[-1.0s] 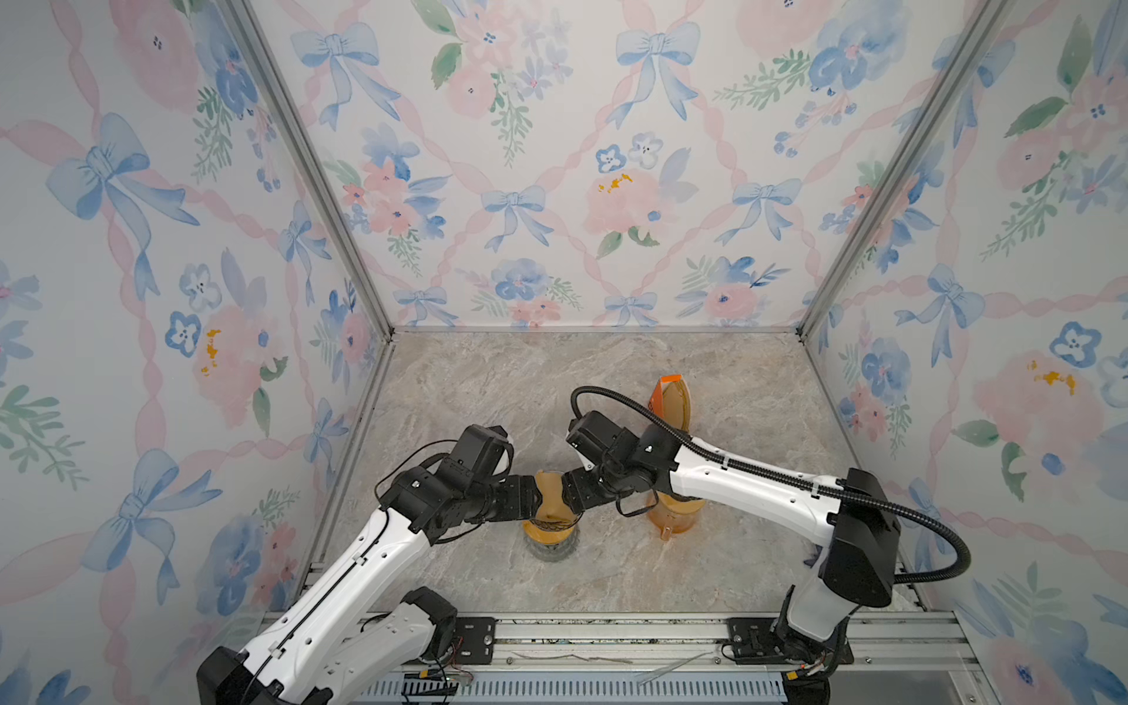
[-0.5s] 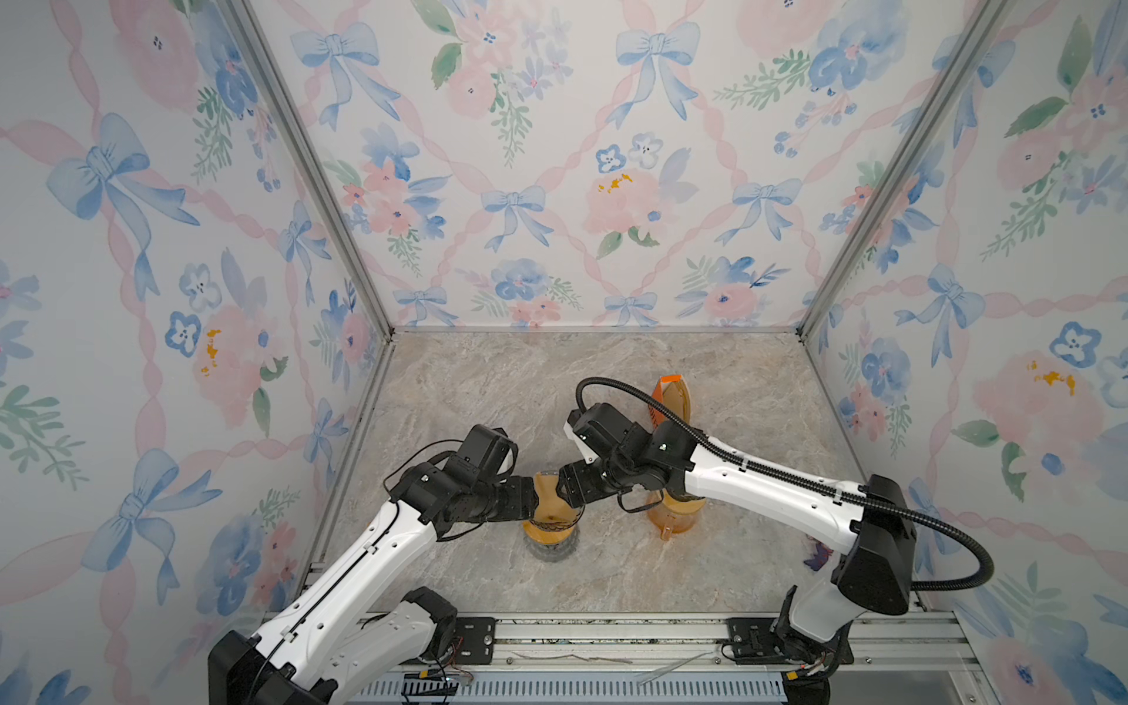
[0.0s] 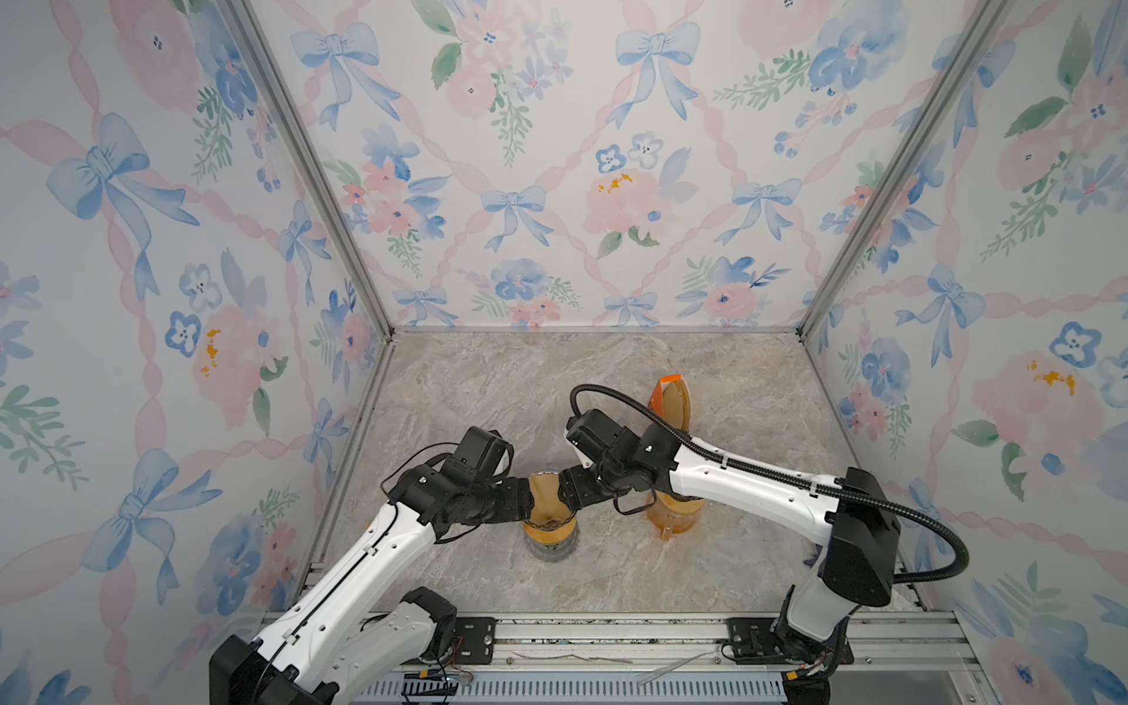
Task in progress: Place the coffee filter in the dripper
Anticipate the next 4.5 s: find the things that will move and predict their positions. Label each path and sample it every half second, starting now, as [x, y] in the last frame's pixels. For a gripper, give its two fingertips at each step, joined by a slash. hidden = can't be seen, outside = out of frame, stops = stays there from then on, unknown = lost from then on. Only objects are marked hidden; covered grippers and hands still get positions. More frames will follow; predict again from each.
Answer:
robot's left gripper: [498, 508]/[533, 503] [497, 509]/[534, 504] [502, 503]/[540, 499] [499, 476]/[541, 479] [490, 439]/[537, 441] [438, 393]/[490, 390] [430, 447]/[476, 440] [438, 436]/[483, 436] [436, 426]/[481, 425] [436, 426]/[481, 425]
robot's right gripper: [561, 495]/[591, 485] [559, 492]/[589, 482] [558, 484]/[588, 473] [581, 490]/[616, 471] [646, 483]/[687, 462] [714, 469]/[761, 461] [724, 461]/[777, 456] [738, 443]/[788, 448] [744, 448]/[791, 454] [728, 430]/[771, 433]

